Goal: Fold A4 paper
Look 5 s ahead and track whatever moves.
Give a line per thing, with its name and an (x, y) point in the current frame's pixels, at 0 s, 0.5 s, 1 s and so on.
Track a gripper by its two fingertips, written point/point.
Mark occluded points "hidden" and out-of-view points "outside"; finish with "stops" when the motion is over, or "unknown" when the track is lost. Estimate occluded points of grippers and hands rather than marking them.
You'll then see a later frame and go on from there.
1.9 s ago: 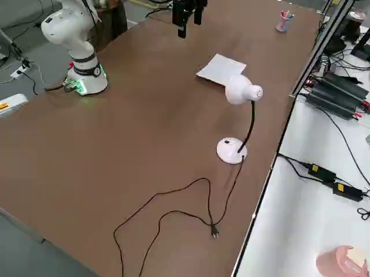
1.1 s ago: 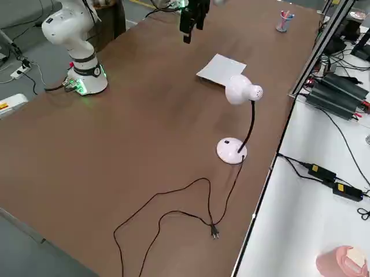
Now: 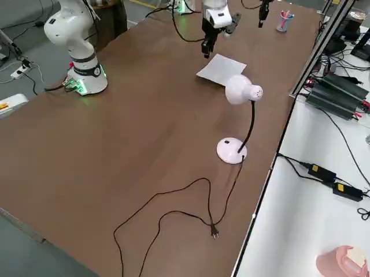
white A4 paper: (221, 70) (221, 70) (221, 70) (221, 70) (221, 70) (222, 69) (223, 67) (225, 65) (226, 63) stops
robot's left gripper: (260, 26)/(260, 26) (248, 50)/(248, 50) (243, 60)/(243, 59) (241, 64)/(241, 64) stops
robot's right gripper: (207, 57)/(211, 51) (207, 66)/(210, 62) (207, 78)/(208, 77) (206, 82)/(206, 82) (208, 83)/(208, 83) (211, 80)/(211, 80) (214, 78)/(214, 78) (218, 67)/(219, 67) (222, 60)/(222, 60) (222, 56)/(222, 55) (219, 59)/(219, 59)

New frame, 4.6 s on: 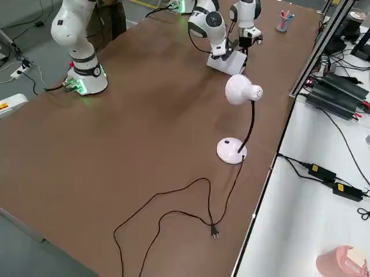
robot's left gripper: (244, 65)/(244, 65) (243, 66)/(243, 66) (251, 56)/(251, 56) (261, 47)/(261, 45) (270, 41)/(267, 34) (280, 33)/(276, 28) (288, 14)/(288, 10) outside outside outside outside
robot's right gripper: (221, 57)/(222, 56) (218, 60)/(218, 59) (214, 62)/(214, 62) (212, 64)/(213, 64) (213, 66)/(213, 65) (217, 65)/(217, 65) (222, 67)/(222, 67) (225, 69)/(225, 69) (230, 71)/(231, 70) (236, 72)/(236, 71) (243, 75)/(244, 75)

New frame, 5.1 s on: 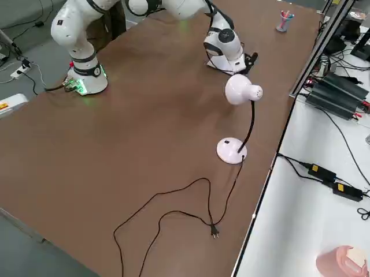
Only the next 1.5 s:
robot's right gripper: (244, 75)/(245, 75) (243, 55)/(244, 52) (219, 44)/(222, 35) (194, 36)/(205, 24)

